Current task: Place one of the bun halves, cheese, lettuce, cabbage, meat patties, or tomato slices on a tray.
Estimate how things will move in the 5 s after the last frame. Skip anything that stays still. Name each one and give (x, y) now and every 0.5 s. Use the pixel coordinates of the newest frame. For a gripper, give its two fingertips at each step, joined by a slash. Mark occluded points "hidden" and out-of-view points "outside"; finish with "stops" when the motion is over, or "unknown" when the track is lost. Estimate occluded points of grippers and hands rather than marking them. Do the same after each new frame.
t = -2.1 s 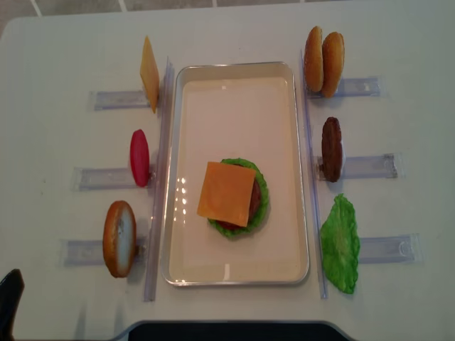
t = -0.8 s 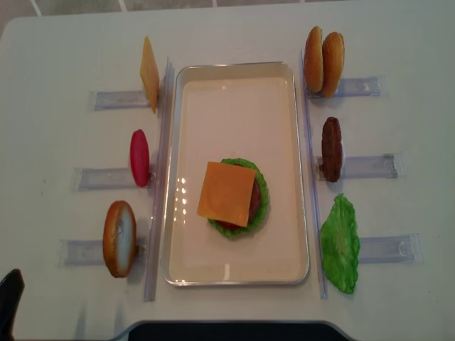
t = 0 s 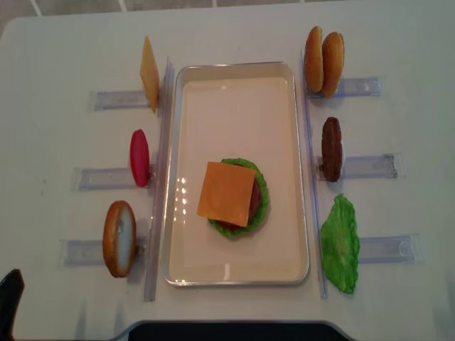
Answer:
robot's right gripper: outside outside outside outside (421, 21)/outside (380, 31)/(416, 30) (304, 29)/(340, 29) (289, 27)/(325, 25) (294, 42)/(327, 39) (288, 52)/(320, 49) (289, 58)/(320, 54)

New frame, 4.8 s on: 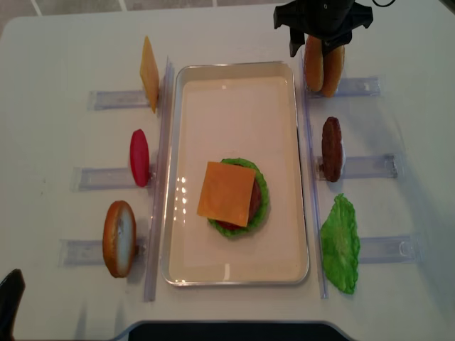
sesame top bun half: (314, 59) (314, 59) (314, 59) (314, 59) (315, 56) (303, 47) (260, 91) (233, 141) (213, 180) (216, 185) (220, 189)
robot's right gripper: (288, 59)/(319, 56) (292, 57)/(322, 53) (298, 57)/(324, 52) (305, 65)/(320, 62) (306, 60)/(322, 57) (284, 50)/(301, 47) (224, 97)/(240, 96) (192, 188)/(206, 185) (168, 182)/(181, 181) (176, 191)/(187, 191) (188, 193)/(199, 193)

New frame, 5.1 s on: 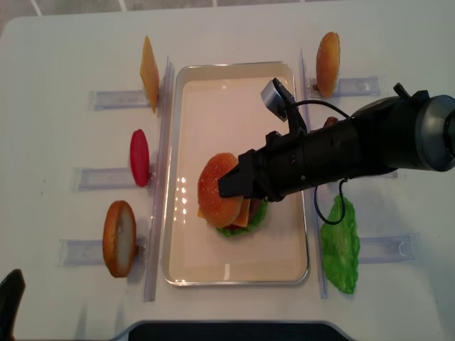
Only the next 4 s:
robot's right gripper: (189, 192)/(199, 193) (194, 195)/(208, 195) (203, 179)/(226, 173) (248, 166)/(277, 152) (348, 136)/(385, 120) outside outside outside outside

